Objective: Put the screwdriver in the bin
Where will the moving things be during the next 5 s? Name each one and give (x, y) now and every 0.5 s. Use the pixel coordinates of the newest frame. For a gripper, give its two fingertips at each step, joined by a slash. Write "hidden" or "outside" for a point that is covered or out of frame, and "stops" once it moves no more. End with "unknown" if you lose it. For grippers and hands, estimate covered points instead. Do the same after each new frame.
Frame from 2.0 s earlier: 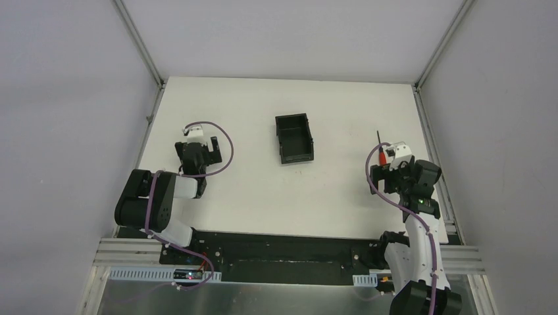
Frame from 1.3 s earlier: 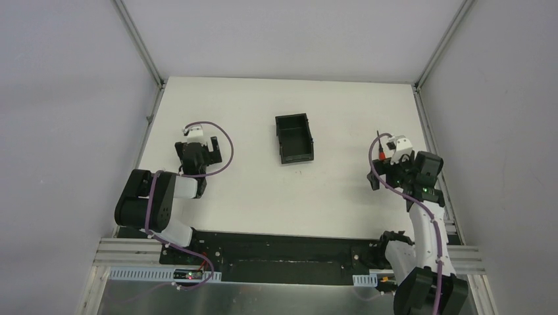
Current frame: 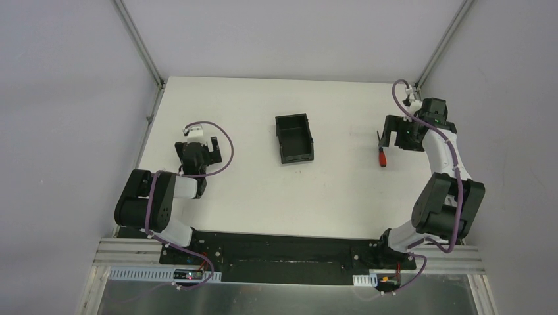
red-handled screwdriver: (381, 150) (381, 150) (381, 150) (381, 150) (381, 150) (383, 149) (383, 146) (384, 131) (373, 116) (340, 115) (321, 119)
right gripper: (383, 145)/(405, 149) (378, 152)/(402, 156) (373, 157)/(398, 159) (373, 159)/(396, 160) (376, 158)/(393, 159) (381, 156)/(388, 156) (381, 153)/(388, 153) (381, 139)/(388, 139) (370, 124)/(377, 125) (338, 125)/(346, 125) (321, 129)/(329, 128)

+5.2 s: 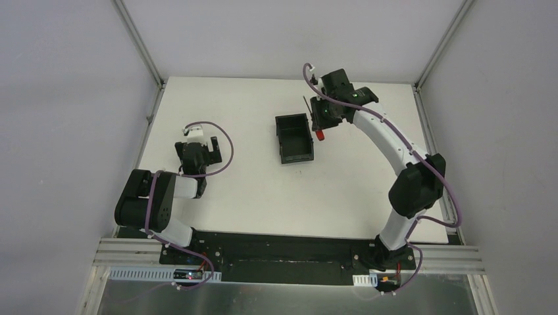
red-handled screwdriver: (314, 120) (303, 128) (299, 134) (297, 133) (296, 132) (296, 132) (296, 135) (296, 141) stops
right gripper: (315, 131)/(323, 129) (304, 137)/(312, 134) (301, 140)/(308, 137) (300, 140)/(307, 136) (299, 139)/(306, 136) (298, 139)/(305, 136) (298, 142)/(305, 138) (297, 147)/(305, 142) (295, 147)/(306, 141) (292, 137)/(307, 129) (314, 128)/(331, 122)

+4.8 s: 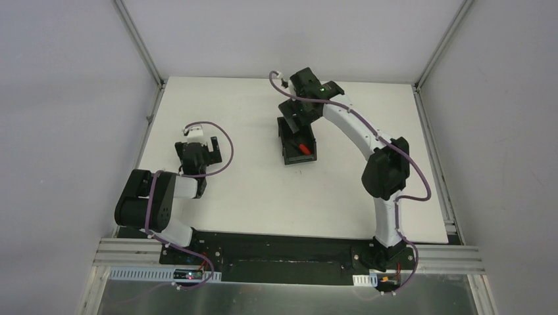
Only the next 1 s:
right gripper: (292, 132)/(309, 123) (339, 122)/(358, 120) (365, 126)/(390, 129)

